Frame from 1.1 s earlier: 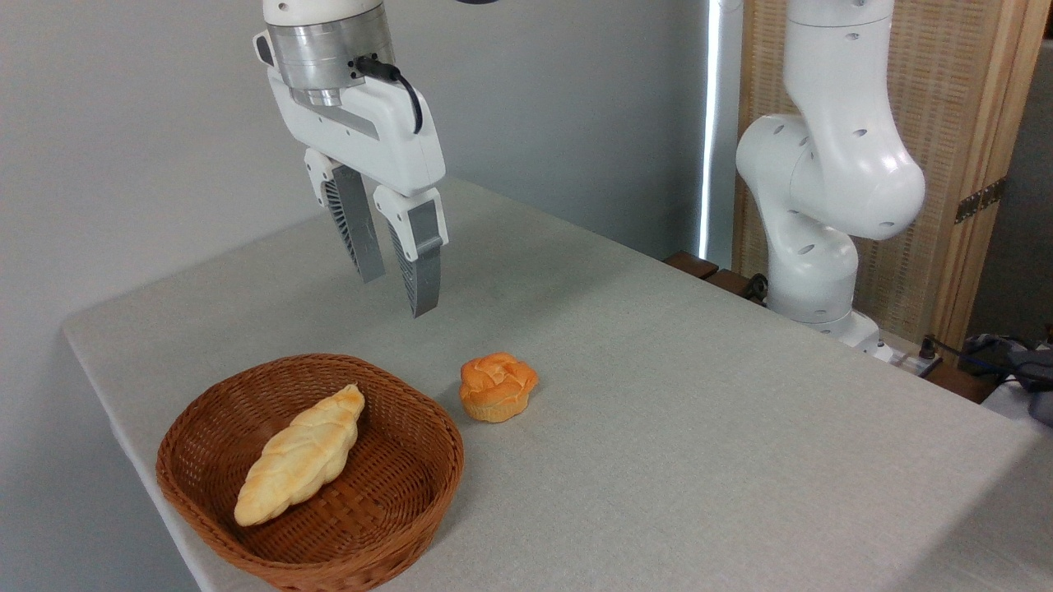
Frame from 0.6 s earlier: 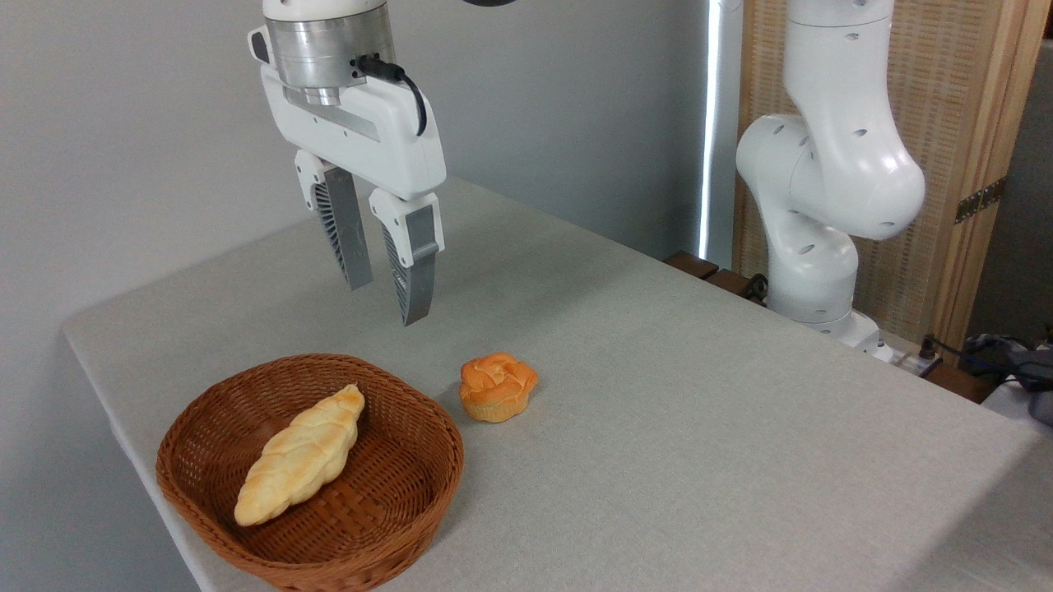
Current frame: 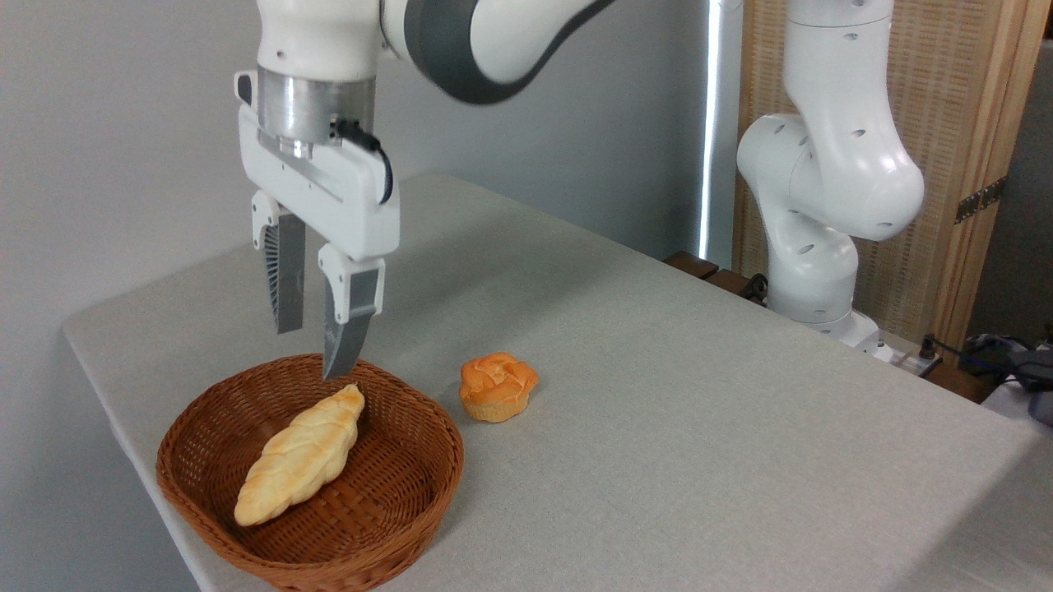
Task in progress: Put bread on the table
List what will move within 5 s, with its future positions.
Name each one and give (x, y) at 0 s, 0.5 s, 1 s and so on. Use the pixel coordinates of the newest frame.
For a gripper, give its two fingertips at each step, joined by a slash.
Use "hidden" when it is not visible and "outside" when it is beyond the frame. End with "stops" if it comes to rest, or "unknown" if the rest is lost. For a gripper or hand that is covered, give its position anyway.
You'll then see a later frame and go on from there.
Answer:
long braided bread loaf: (301, 455) (301, 455) (301, 455) (301, 456) (301, 457) (300, 457) (295, 458) (283, 456) (294, 408) (352, 336) (408, 306)
white gripper with grey fingers: (288, 331)/(332, 377) (284, 366)/(333, 412) (285, 390)/(348, 434) (282, 414)/(342, 457) (284, 421)/(339, 464) (287, 423)/(337, 463) (288, 422)/(331, 458) (288, 419)/(319, 447) (298, 369)/(330, 397) (360, 298)/(386, 326) (418, 275)/(435, 300)

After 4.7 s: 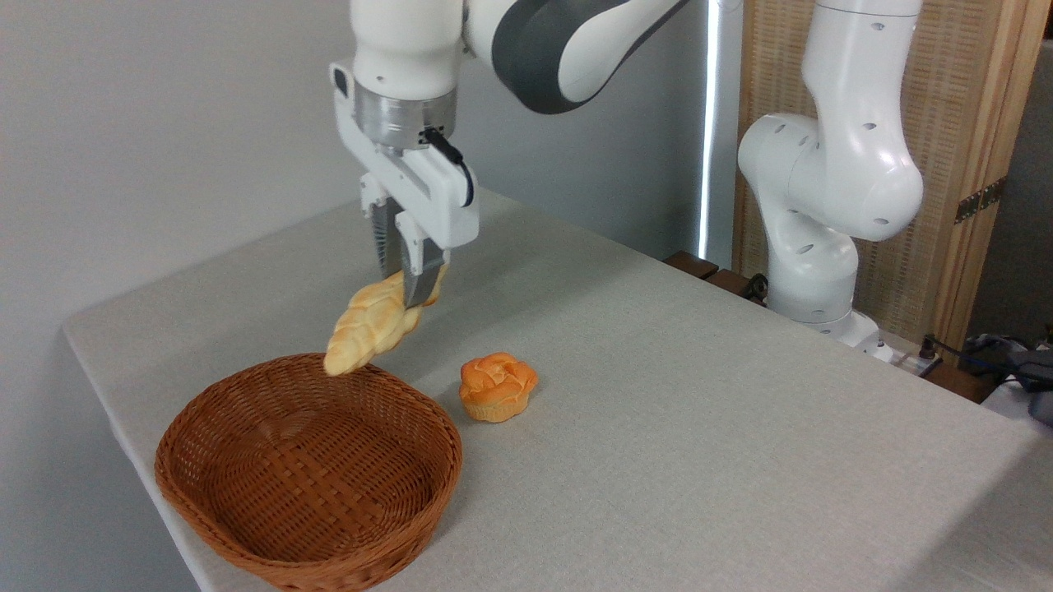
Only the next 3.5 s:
long braided bread loaf: (382, 316) (426, 299) (446, 307) (477, 328) (484, 333) stops
white gripper with grey fingers: (392, 281)/(413, 307) (435, 270)/(450, 295) (453, 279)/(469, 306) (453, 277)/(475, 312) (429, 270)/(460, 311) (382, 261)/(427, 303) (364, 274)/(412, 311) (357, 288)/(405, 321)

